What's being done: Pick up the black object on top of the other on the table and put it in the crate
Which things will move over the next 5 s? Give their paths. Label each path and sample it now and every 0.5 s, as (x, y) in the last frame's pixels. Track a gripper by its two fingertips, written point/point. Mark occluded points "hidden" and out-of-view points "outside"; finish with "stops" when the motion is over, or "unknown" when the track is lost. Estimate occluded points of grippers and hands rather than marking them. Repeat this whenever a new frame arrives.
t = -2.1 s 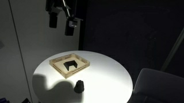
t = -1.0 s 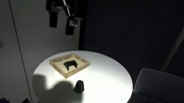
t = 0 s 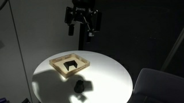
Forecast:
gripper: (86, 43)/(71, 36) (95, 54)/(80, 48) (94, 66)/(81, 60) (91, 71)/(79, 64) (92, 68)/(80, 62) (93, 66)/(81, 61) (92, 76)/(80, 71) (92, 83)/(79, 78) (88, 80)/(76, 78) (85, 80)/(73, 78) (85, 84)/(73, 82)

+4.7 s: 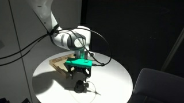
small black cylindrical part: (80, 85) (80, 85) (80, 85) (81, 84) (84, 77) (85, 67) (85, 57) (82, 55) (81, 56) (78, 56) (74, 56)
gripper: (85, 81)/(73, 79) (85, 86)/(72, 83) (83, 88)/(75, 86) (84, 88)/(76, 86) (87, 80)/(79, 79) (91, 70)/(83, 68) (89, 58)/(81, 57) (85, 58)/(77, 57) (85, 58)/(78, 57) (81, 58)/(74, 57) (74, 58)/(68, 57)

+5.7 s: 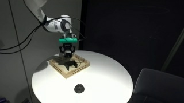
small black cylindrical part: (68, 56) (69, 56) (69, 56) (66, 60) stops
gripper: (71, 57)/(65, 57) (72, 57)/(66, 58) (72, 57)/(66, 58) (73, 56)/(65, 57) (75, 56)/(65, 57) (76, 57)/(66, 57) (71, 59)/(62, 57) (65, 56)/(57, 53) (66, 51)/(58, 48) (70, 47)/(62, 45) (72, 48)/(63, 44)

